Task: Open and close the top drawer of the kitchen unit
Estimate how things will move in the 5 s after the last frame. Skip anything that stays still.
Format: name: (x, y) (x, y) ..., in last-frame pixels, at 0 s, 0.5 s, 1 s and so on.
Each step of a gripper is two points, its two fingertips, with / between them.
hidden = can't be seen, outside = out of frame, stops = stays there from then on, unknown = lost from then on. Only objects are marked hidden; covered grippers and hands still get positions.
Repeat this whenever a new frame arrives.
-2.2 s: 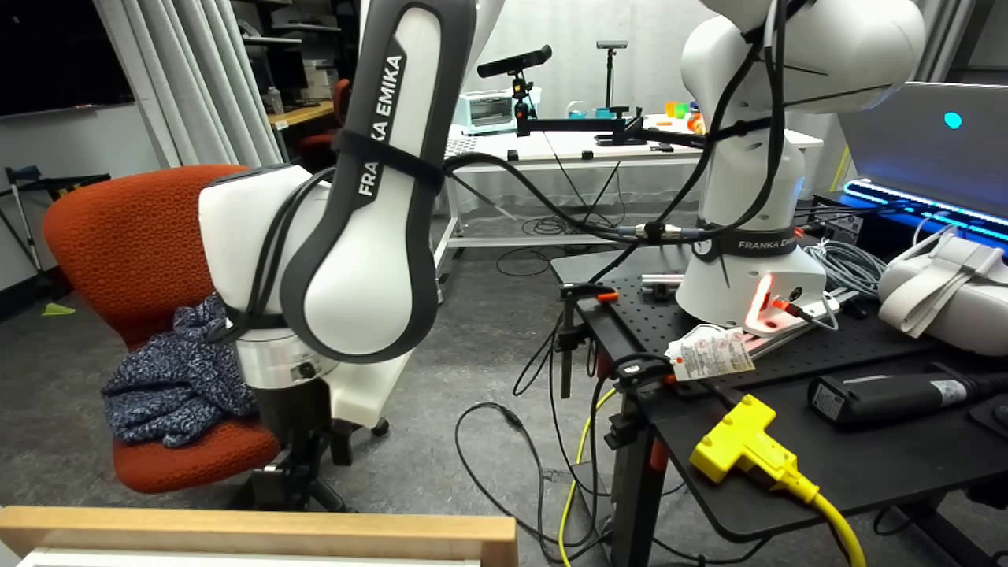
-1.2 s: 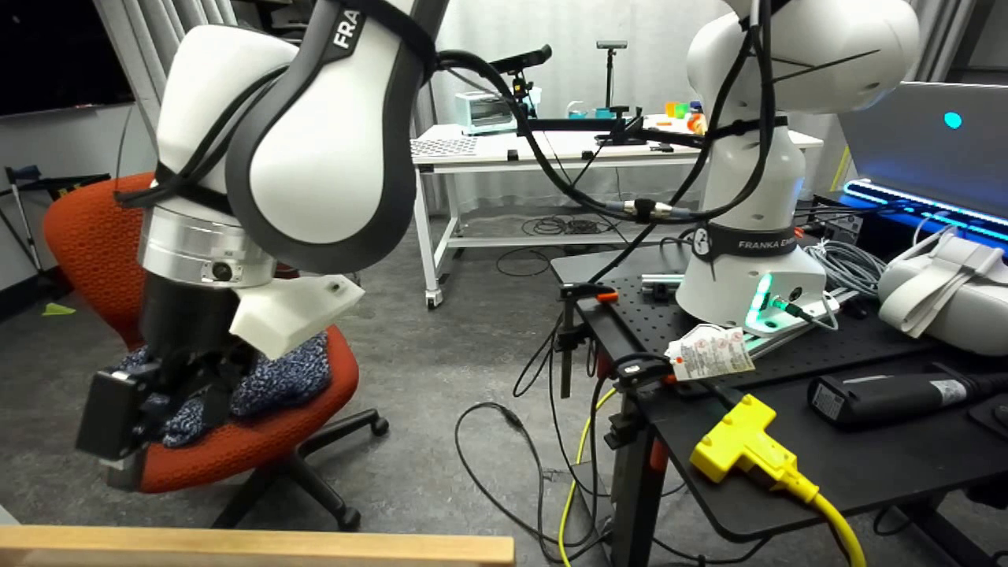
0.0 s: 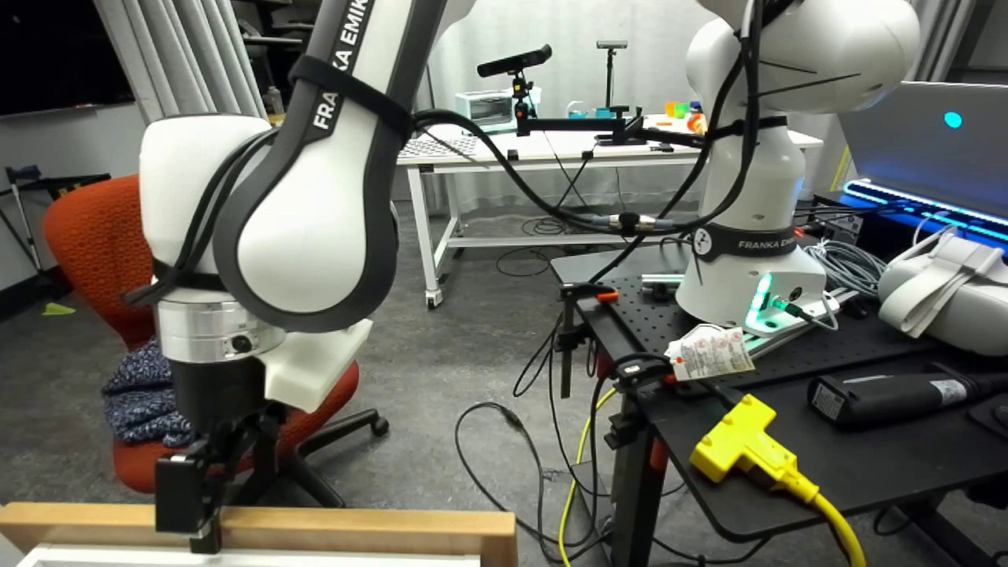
white drawer with wooden front: (260, 543) (281, 514) (301, 486) (309, 469) stops
black robot gripper: (205, 550)/(265, 487) (249, 475)/(287, 435) (293, 405)/(311, 387) (327, 378)/(337, 366) (311, 380)/(320, 367) (300, 380)/(311, 367) (290, 380)/(301, 367) (294, 354)/(304, 343) (318, 312)/(327, 306) (340, 302)/(348, 297) (355, 313)/(363, 309)

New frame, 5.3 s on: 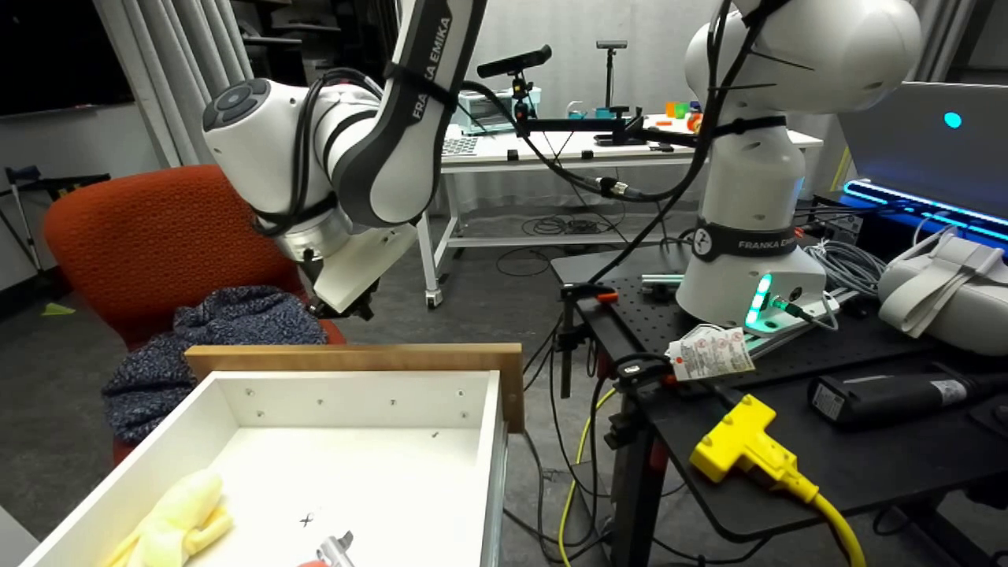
white drawer with wooden front: (309, 468) (309, 468) (302, 480) (282, 512) (260, 547) hidden hidden hidden hidden hidden hidden
black robot gripper: (362, 320)/(370, 315) (350, 358)/(358, 352) (330, 390)/(340, 383) (294, 467)/(306, 458) (255, 551)/(269, 540) outside outside outside outside (116, 532)/(142, 521) (149, 443)/(175, 431)

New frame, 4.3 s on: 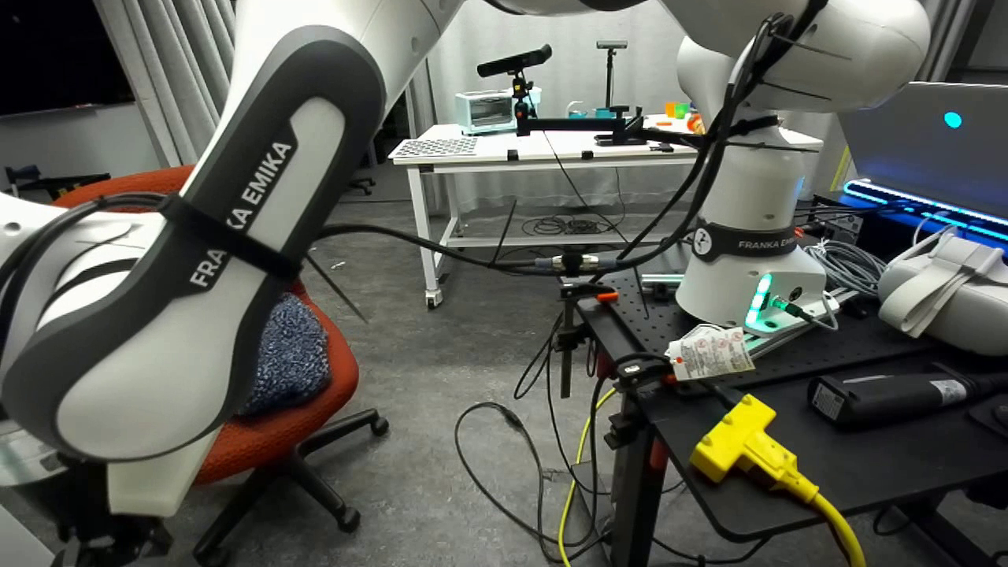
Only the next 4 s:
black robot gripper: (113, 565)/(139, 556) (124, 466)/(152, 454) (198, 397)/(219, 386) (246, 333)/(259, 324) (280, 301)/(289, 294) (286, 288)/(296, 282) (288, 283)/(298, 276) (293, 282)/(303, 271) (296, 282)/(305, 264)

